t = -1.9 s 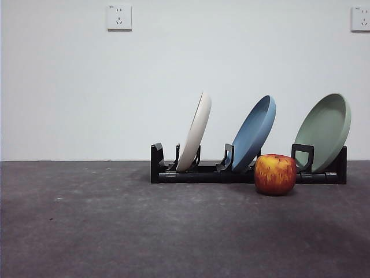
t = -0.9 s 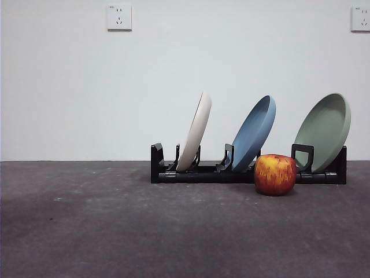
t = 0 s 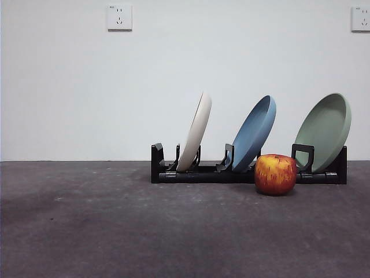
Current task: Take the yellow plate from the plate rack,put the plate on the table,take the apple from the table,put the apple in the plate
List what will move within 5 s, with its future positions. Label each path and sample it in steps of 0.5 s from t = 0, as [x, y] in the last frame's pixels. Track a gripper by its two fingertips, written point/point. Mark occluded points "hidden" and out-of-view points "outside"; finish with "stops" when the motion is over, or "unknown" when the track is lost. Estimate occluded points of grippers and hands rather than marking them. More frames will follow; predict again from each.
pale cream plate: [194, 132] [194, 132] [194, 132] [194, 132] [195, 131] [194, 101] [169, 56] [169, 90] [182, 192] [195, 204] [198, 206]
left gripper: outside [120, 24]/[155, 1] [177, 85]/[212, 69] [189, 120]/[224, 109] [207, 115]/[212, 114] [206, 79]/[210, 77] [187, 32]/[191, 30] [192, 85]/[197, 82] [204, 210]/[214, 204] [221, 235]/[240, 225] outside

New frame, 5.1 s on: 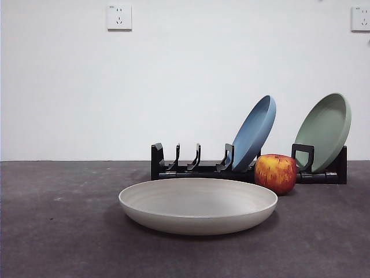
red and yellow apple: [275, 174] [275, 174] [275, 174] [275, 174] [260, 175] [221, 178] [207, 186] stops
right gripper: outside [258, 131]/[304, 140] [250, 166]/[295, 168] [251, 172]/[294, 171] [235, 174]/[279, 171] [194, 176]/[242, 172] [176, 184]/[228, 178] [190, 154]/[249, 156] [280, 51]/[337, 82] outside outside

